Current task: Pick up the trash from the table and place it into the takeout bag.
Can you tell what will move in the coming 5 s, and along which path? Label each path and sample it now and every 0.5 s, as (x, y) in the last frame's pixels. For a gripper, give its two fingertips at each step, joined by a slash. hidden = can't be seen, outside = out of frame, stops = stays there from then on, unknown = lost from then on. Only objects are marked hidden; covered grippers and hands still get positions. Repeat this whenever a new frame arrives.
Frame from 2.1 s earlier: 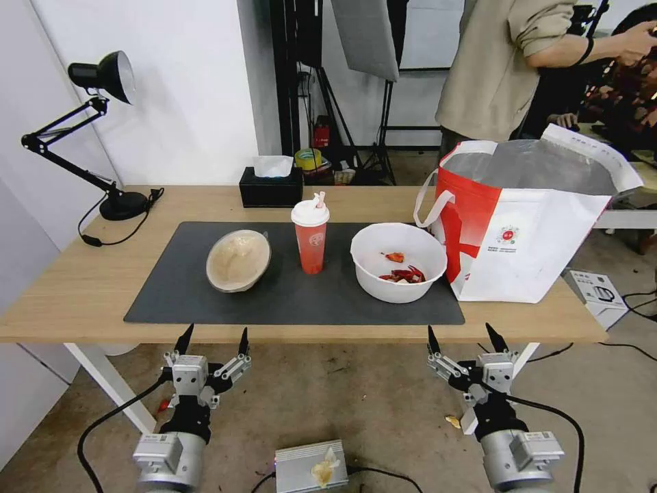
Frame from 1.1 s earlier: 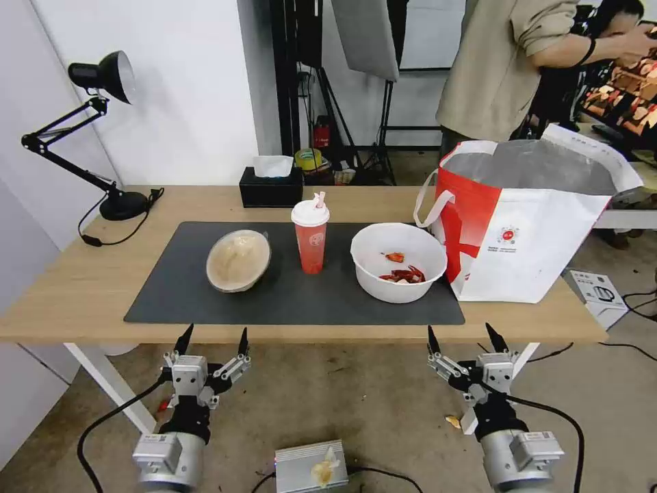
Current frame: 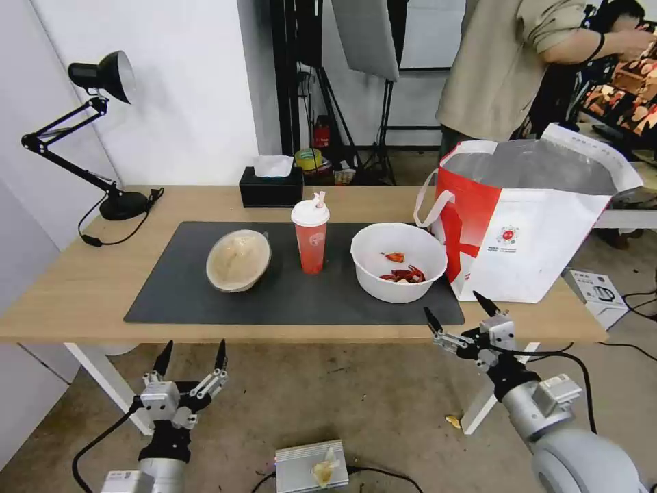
robot's left gripper: (169, 345)/(223, 342) (184, 340)/(238, 342) (185, 338)/(240, 342) (189, 339)/(243, 344) (194, 338)/(247, 345) (202, 339)/(253, 347) stops
robot's right gripper: (476, 295)/(428, 309) (442, 276)/(399, 302) (428, 248)/(391, 278) (413, 243)/(384, 272) (406, 246)/(378, 265) (388, 248)/(362, 268) (379, 249)/(354, 269) (376, 254)/(351, 275) (375, 257)/(352, 275) (367, 265)/(357, 272) (360, 268)/(360, 268)

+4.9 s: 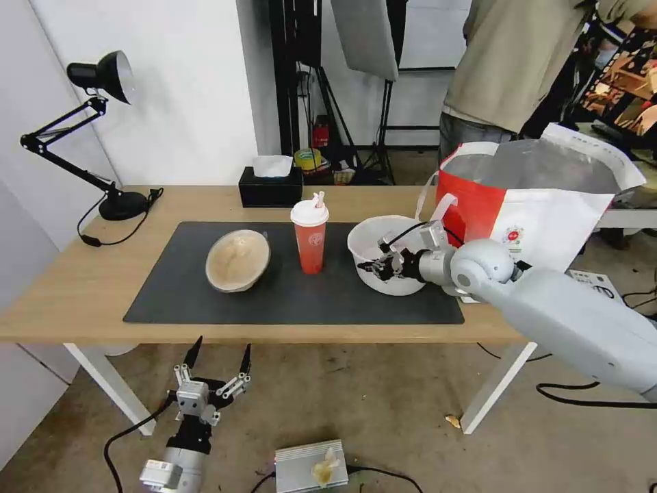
white plastic bowl with food scraps: (393, 255) (387, 253) (382, 253) (380, 249) (386, 246) (396, 228) (430, 179) (490, 137) (555, 98) (583, 96) (588, 105)
robot's left gripper: (200, 340)/(250, 347) (199, 341)/(249, 348) (197, 342)/(247, 349) (196, 346)/(246, 352) (194, 347)/(244, 354) (196, 351)/(246, 356) (195, 356)/(245, 362) (197, 358)/(247, 365) (198, 358)/(247, 366) (198, 355)/(248, 364) (197, 351)/(248, 361)
robot's right gripper: (360, 268)/(360, 268) (358, 267)/(358, 268) (349, 258)/(348, 258) (346, 253)/(346, 253) (352, 256)/(352, 256) (351, 254)/(351, 254) (386, 202)/(386, 202) (431, 148)/(431, 148) (489, 118)/(489, 118) (519, 123)/(519, 123) (523, 129)/(523, 129)

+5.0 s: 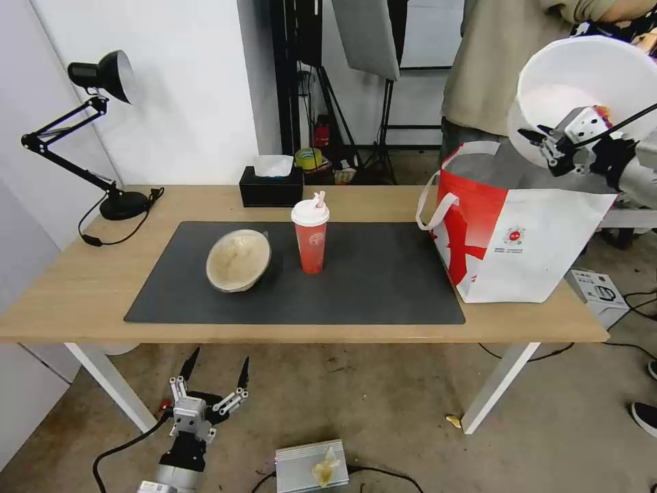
white plastic bowl with food scraps: (588, 105) (568, 120) (551, 134) (544, 139) (542, 138) (530, 149) hidden hidden hidden hidden hidden
robot's left gripper: (197, 351)/(248, 361) (195, 350)/(247, 360) (196, 351)/(248, 360) (197, 353)/(248, 363) (198, 355)/(248, 364) (198, 355)/(248, 364) (198, 355)/(249, 364) (197, 354)/(247, 362) (191, 346)/(243, 355) (172, 327)/(229, 333) (160, 318)/(221, 321)
robot's right gripper: (523, 129)/(523, 129) (507, 142)/(507, 142) (495, 153)/(494, 153) (490, 155)/(490, 155) (487, 155)/(487, 155) (492, 151)/(482, 161) (506, 140)/(475, 170) (512, 136)/(473, 173) (520, 126)/(478, 164) (516, 116)/(467, 151) (495, 127)/(442, 157)

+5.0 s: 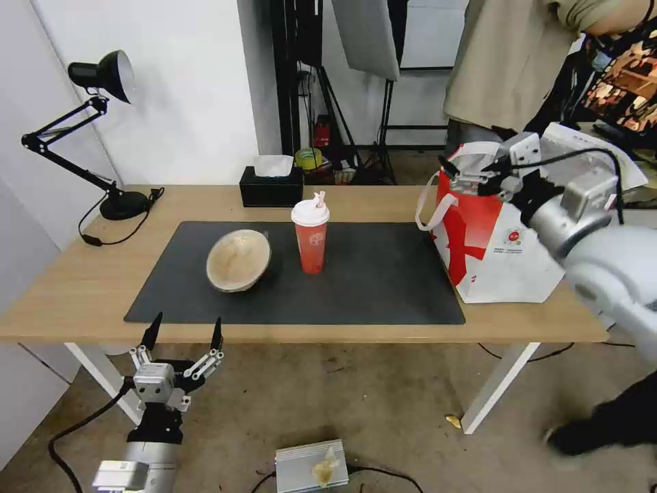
robot's left gripper: (160, 318)/(221, 321) (151, 313)/(215, 314) (141, 319)/(208, 319) (144, 319)/(211, 320) (150, 319)/(216, 321) (151, 321)/(216, 323) (151, 324)/(215, 326) (147, 331)/(212, 331) (156, 334)/(218, 335) stops
robot's right gripper: (495, 127)/(442, 157) (474, 176)/(422, 199) (441, 225)/(391, 245) (438, 269)/(388, 291) (438, 287)/(387, 309) (434, 291)/(384, 312) (422, 294)/(374, 316) (400, 278)/(357, 301) (383, 272)/(344, 295) (369, 252)/(334, 276) (351, 227)/(319, 249)

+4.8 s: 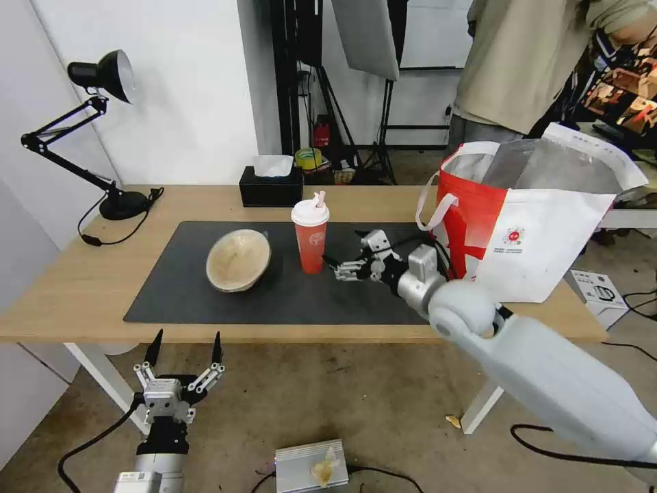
robot's left gripper: (160, 334)/(219, 335) (161, 335)/(218, 336) (161, 336)/(218, 336) (162, 338)/(218, 337) (164, 339)/(219, 338) (167, 339)/(222, 339) (169, 342)/(223, 341) (172, 342)/(226, 342) stops
robot's right gripper: (358, 234)/(325, 258) (339, 226)/(307, 247) (330, 235)/(299, 255) (326, 240)/(296, 261) (334, 242)/(303, 262) (341, 242)/(310, 262) (335, 242)/(305, 261) stops

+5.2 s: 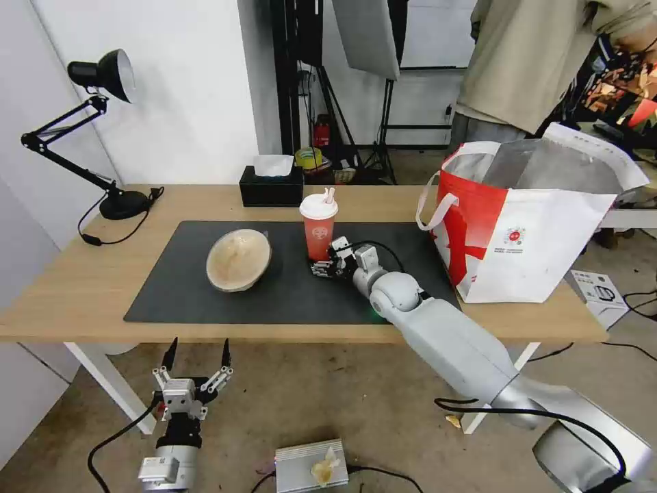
red paper cup with white lid: (318, 227) (325, 222) (323, 219) (320, 203) (322, 160) (371, 109) (419, 59) (479, 79) (515, 105) (527, 119) (533, 122)
robot's left gripper: (175, 342)/(228, 342) (176, 342)/(228, 342) (180, 341)/(232, 343) (175, 338)/(229, 340) (166, 335)/(222, 336) (162, 332)/(219, 334) (156, 329)/(217, 332) (155, 320)/(219, 324) (154, 317)/(219, 320) (156, 319)/(220, 322) (158, 323)/(220, 325)
robot's right gripper: (333, 244)/(308, 258) (324, 246)/(313, 253) (326, 240)/(318, 245) (321, 225)/(318, 226) (321, 187)/(318, 188) (358, 128)/(355, 130) (413, 100)/(409, 102) (479, 111)/(475, 115) (515, 136)/(512, 140) (540, 142)/(538, 146) (547, 139)/(545, 143)

